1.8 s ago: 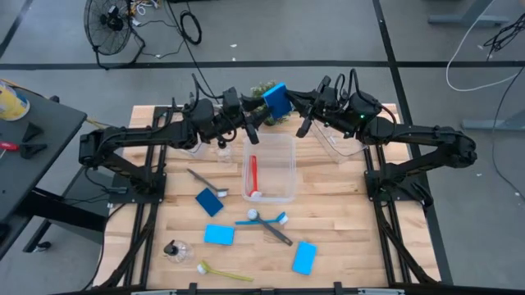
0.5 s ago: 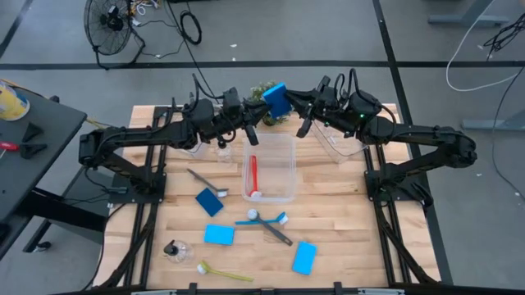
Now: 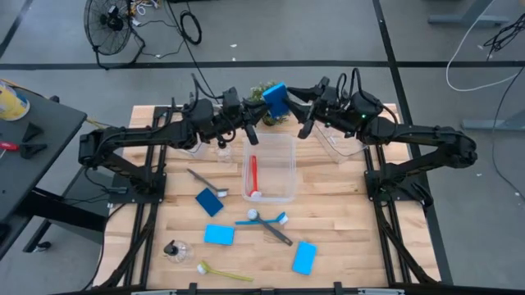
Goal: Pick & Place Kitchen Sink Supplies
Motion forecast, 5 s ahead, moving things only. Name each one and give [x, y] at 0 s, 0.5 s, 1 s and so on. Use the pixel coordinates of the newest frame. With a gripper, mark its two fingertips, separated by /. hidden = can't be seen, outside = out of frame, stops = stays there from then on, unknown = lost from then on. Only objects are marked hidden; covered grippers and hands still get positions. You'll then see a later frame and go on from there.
blue sponge: [276, 100] [272, 95] [250, 88] [231, 94] [215, 103] [202, 106] [196, 106] [192, 112] [191, 117] [193, 119] [199, 126]
robot's left gripper: [271, 102]/[272, 103] [267, 98]/[267, 99] [245, 92]/[245, 92] [225, 96]/[226, 97] [211, 106]/[212, 107] [198, 107]/[199, 107] [194, 108]/[195, 109] [192, 109]/[193, 110] [193, 111]/[194, 112] [192, 114]/[193, 115] [189, 113]/[195, 116]
robot's right gripper: [283, 99]/[287, 89] [285, 102]/[289, 91] [285, 106]/[288, 95] stops

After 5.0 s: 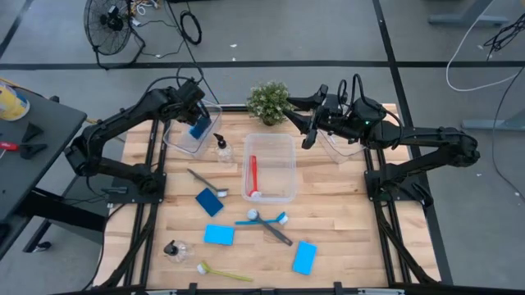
robot's left gripper: [189, 113]/[195, 116] [191, 115]/[197, 119] [201, 125]/[206, 130] [212, 130]/[216, 137] [221, 133]/[222, 141] [224, 130]/[224, 140] [224, 127]/[224, 142] [224, 145]/[222, 159] [218, 169]/[213, 183] [207, 187]/[199, 200] [201, 195]/[192, 207]
robot's right gripper: [283, 110]/[287, 99] [283, 110]/[287, 99] [282, 116]/[284, 104] [280, 125]/[282, 113] stops

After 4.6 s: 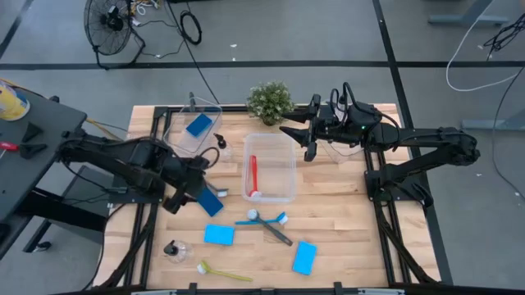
robot's left gripper: [207, 189]/[198, 202] [200, 195]/[192, 207] [205, 193]/[198, 205] [207, 197]/[198, 207] [205, 197]/[197, 207] [205, 196]/[197, 206] [205, 196]/[198, 204] [203, 199]/[199, 204] stops

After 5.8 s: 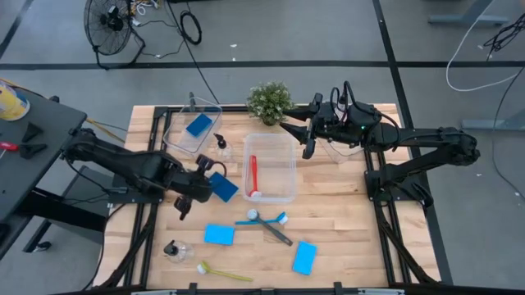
blue sponge: [222, 187] [229, 166] [227, 133] [211, 96] [192, 84] [191, 96] [190, 109] [190, 118] [192, 125] [193, 131] [194, 137]
robot's left gripper: [211, 186]/[211, 186] [217, 167]/[217, 167] [218, 134]/[218, 134] [201, 100]/[201, 100] [185, 94]/[185, 94] [183, 100]/[183, 100] [186, 119]/[186, 119] [187, 125]/[187, 125] [187, 125]/[188, 125] [186, 125]/[193, 130] [189, 113]/[196, 119]

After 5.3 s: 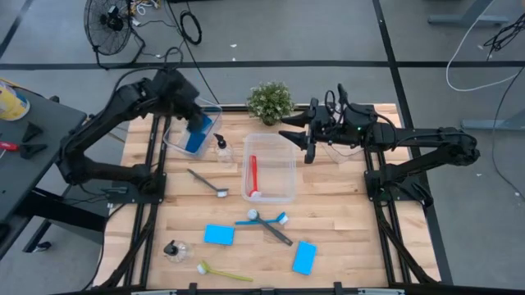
robot's left gripper: [202, 110]/[208, 117] [215, 131]/[218, 141] [209, 156]/[208, 167] [205, 160]/[204, 172] [207, 149]/[206, 161] [211, 141]/[210, 153] [216, 134]/[213, 151] [222, 134]/[217, 150] [217, 130]/[213, 146] [204, 138]/[203, 152] [199, 137]/[200, 152]
robot's right gripper: [279, 131]/[281, 120] [279, 133]/[280, 122] [280, 146]/[279, 134] [280, 153]/[279, 141] stops

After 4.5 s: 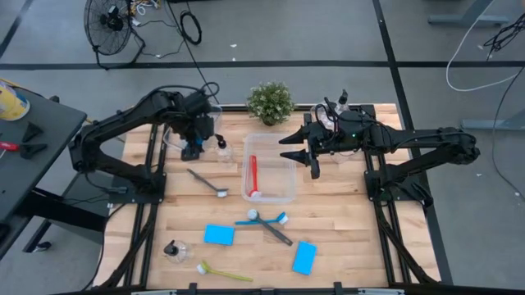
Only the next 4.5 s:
robot's left gripper: [204, 138]/[203, 152] [199, 137]/[200, 152] [199, 143]/[201, 158] [210, 140]/[215, 153] [215, 136]/[221, 149] [218, 136]/[225, 148] [219, 136]/[225, 149] [221, 137]/[227, 150] [222, 140]/[226, 147] [222, 140]/[225, 146]

